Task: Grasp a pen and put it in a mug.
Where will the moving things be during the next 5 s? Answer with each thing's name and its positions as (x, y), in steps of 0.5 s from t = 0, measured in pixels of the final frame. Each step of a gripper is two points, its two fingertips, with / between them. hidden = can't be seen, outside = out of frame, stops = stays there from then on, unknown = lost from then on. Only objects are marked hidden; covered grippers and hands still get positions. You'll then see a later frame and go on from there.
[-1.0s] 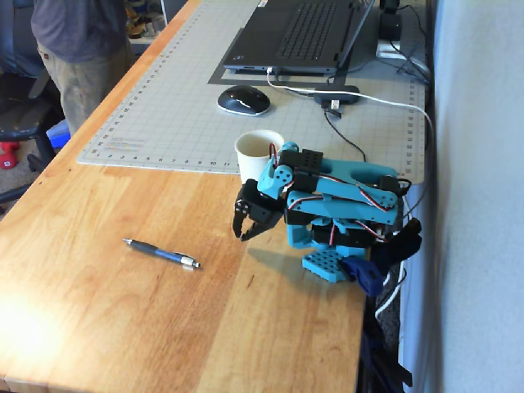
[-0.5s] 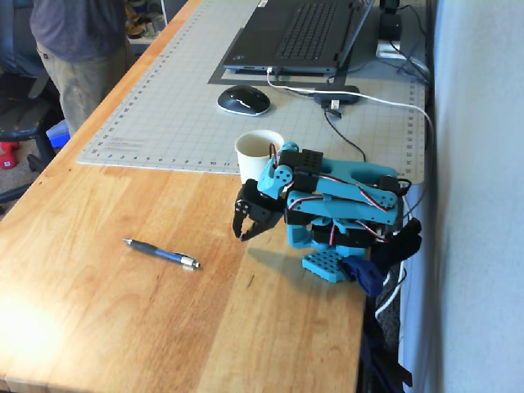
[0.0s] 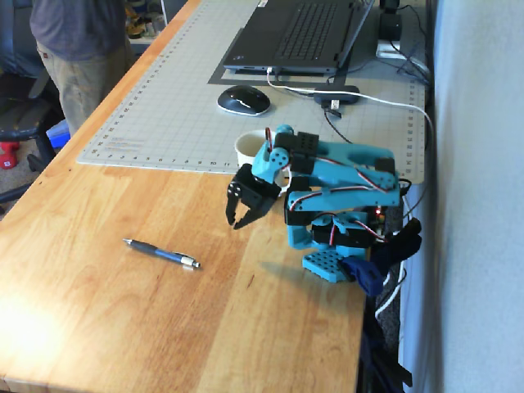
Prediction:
blue and silver pen: (162, 254) (162, 254) (162, 254) (162, 254) (162, 254) (142, 241) (128, 194) (132, 144) (163, 87) (213, 72) (249, 83)
gripper: (233, 230)/(232, 229) (196, 213)/(196, 213) (151, 231)/(157, 217) (150, 258)/(159, 243) (153, 264)/(160, 253) (139, 246)/(140, 243) (119, 197)/(120, 193) (125, 147)/(122, 142) (157, 87)/(154, 87) (208, 70)/(205, 72) (246, 79)/(242, 80)

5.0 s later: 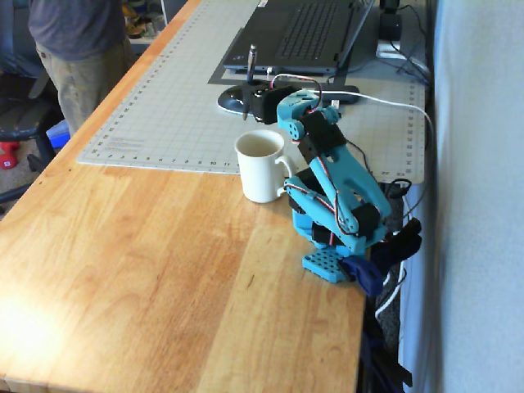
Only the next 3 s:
blue and silver pen: (249, 83) (257, 106) (260, 165) (260, 168) hidden hidden (260, 168)
gripper: (246, 79)/(242, 80) (255, 102)/(251, 103) (255, 111)/(243, 115) (221, 117)/(215, 116) (184, 174)/(180, 167) (199, 237)/(195, 235) (236, 252)/(232, 251)

